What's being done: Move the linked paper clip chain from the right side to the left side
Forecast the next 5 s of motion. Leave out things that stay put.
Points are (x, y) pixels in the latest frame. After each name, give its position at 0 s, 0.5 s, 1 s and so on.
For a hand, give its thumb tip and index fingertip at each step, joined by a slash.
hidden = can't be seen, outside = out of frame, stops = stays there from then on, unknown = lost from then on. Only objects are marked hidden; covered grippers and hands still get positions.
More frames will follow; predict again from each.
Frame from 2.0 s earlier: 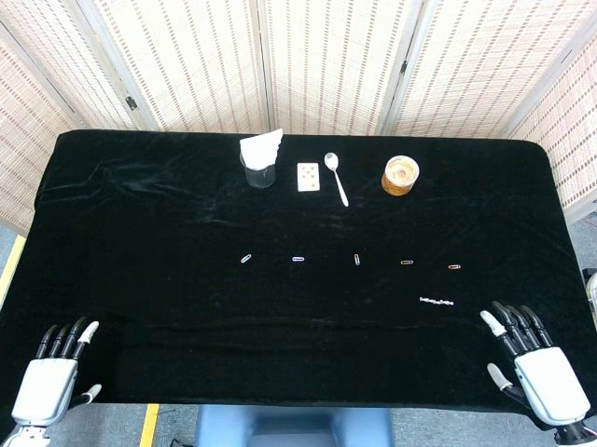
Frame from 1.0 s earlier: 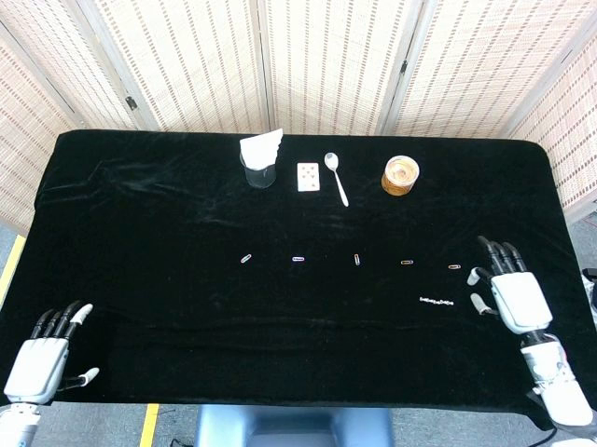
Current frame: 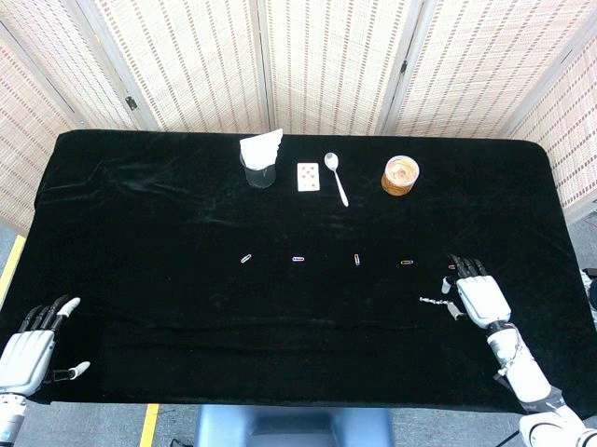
silver beaded chain: (437, 301) (437, 301) (437, 303) (437, 299) (437, 287) (439, 264) (424, 256) (424, 260) (399, 254) (382, 256) (379, 257)
orange paper clip: (407, 263) (407, 263) (407, 263) (407, 263) (407, 263) (407, 263) (407, 263) (410, 263) (387, 257) (371, 259) (368, 260)
left robot hand: (89, 363)/(78, 299) (84, 361)/(72, 297) (83, 361)/(71, 297) (82, 359)/(70, 296) (81, 359)/(68, 295) (80, 359)/(67, 295) (80, 359)/(66, 294) (78, 359)/(64, 294) (77, 358)/(63, 293) (73, 359)/(55, 295) (70, 358)/(53, 295)
right robot hand: (449, 305)/(444, 291) (443, 306)/(439, 296) (442, 305)/(439, 298) (441, 300)/(440, 294) (441, 289)/(442, 283) (445, 265)/(446, 260) (430, 257)/(431, 251) (429, 260)/(429, 254) (406, 255)/(406, 250) (388, 256)/(387, 250) (385, 257)/(384, 251)

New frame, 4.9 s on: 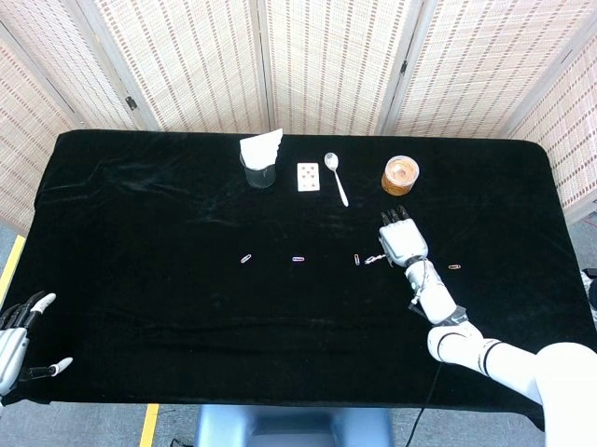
silver beaded chain: (381, 257) (371, 256) (358, 254) (342, 276) (320, 302) (294, 315) (272, 295) (268, 287) stops
orange paper clip: (370, 260) (361, 260) (349, 258) (333, 281) (312, 308) (286, 321) (263, 302) (257, 294) stops
yellowish paper clip: (356, 260) (355, 260) (347, 259) (330, 282) (310, 309) (283, 322) (261, 303) (254, 295) stops
left robot hand: (71, 359)/(54, 295) (69, 358)/(50, 294) (66, 357)/(48, 293) (68, 357)/(50, 294) (66, 357)/(45, 294) (55, 356)/(31, 293) (53, 355)/(28, 293) (61, 352)/(37, 290) (100, 339)/(85, 283) (178, 322)/(175, 294) (237, 310)/(236, 290)
right robot hand: (387, 257)/(386, 251) (378, 256)/(377, 250) (367, 253)/(366, 248) (351, 273)/(349, 268) (330, 298)/(327, 293) (302, 310)/(299, 306) (299, 304)/(273, 276) (340, 292)/(314, 251) (453, 294)/(451, 242) (516, 304)/(533, 251) (542, 295)/(568, 241)

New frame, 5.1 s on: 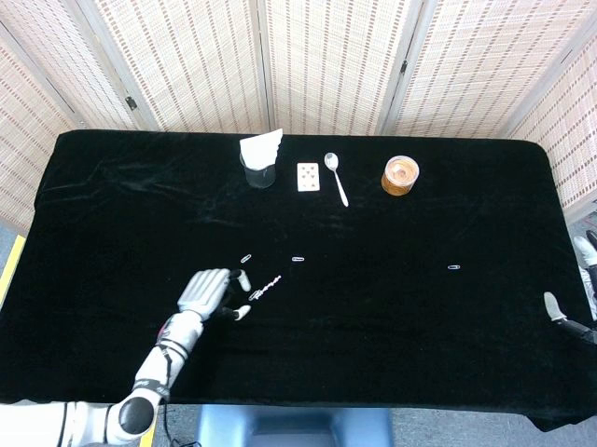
silver beaded chain: (268, 287) (268, 287) (268, 287) (268, 287) (268, 287) (269, 289) (269, 289) (268, 288) (267, 287) (262, 279) (260, 266)
left robot hand: (249, 307)/(248, 289) (282, 301)/(282, 284) (275, 288)/(276, 274) (271, 287)/(272, 274) (272, 292)/(273, 278) (274, 300)/(275, 284) (273, 296)/(274, 283) (272, 292)/(272, 283) (269, 288)/(271, 283) (264, 281)/(265, 276) (262, 267)/(263, 262)
right robot hand: (547, 293)/(576, 238) (577, 305)/(595, 251) (586, 305)/(595, 251) (584, 303)/(595, 250) (584, 302)/(595, 249) (583, 302)/(595, 249) (580, 301)/(595, 248) (576, 302)/(595, 248) stops

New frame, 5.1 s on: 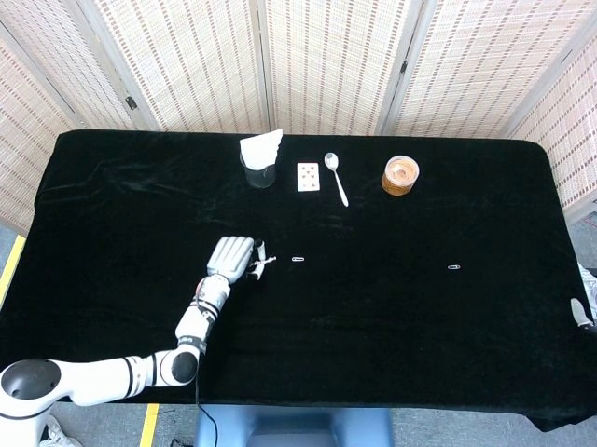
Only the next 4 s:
silver beaded chain: (260, 263) (260, 248) (262, 255) (262, 256) (256, 258) (235, 273) (221, 276) (221, 286) (221, 286)
left robot hand: (262, 264)/(263, 259) (262, 249)/(263, 243) (263, 256)/(265, 251) (264, 258)/(266, 252) (258, 260)/(260, 254) (237, 276)/(238, 270) (221, 279)/(220, 262) (196, 296)/(189, 238) (101, 328)/(80, 269)
right robot hand: (574, 300)/(595, 246) (576, 297)/(595, 244) (573, 298)/(595, 244) (571, 297)/(595, 243) (564, 297)/(590, 243) (541, 298)/(560, 242) (529, 296)/(544, 240) (526, 297)/(541, 241) (520, 299)/(531, 244)

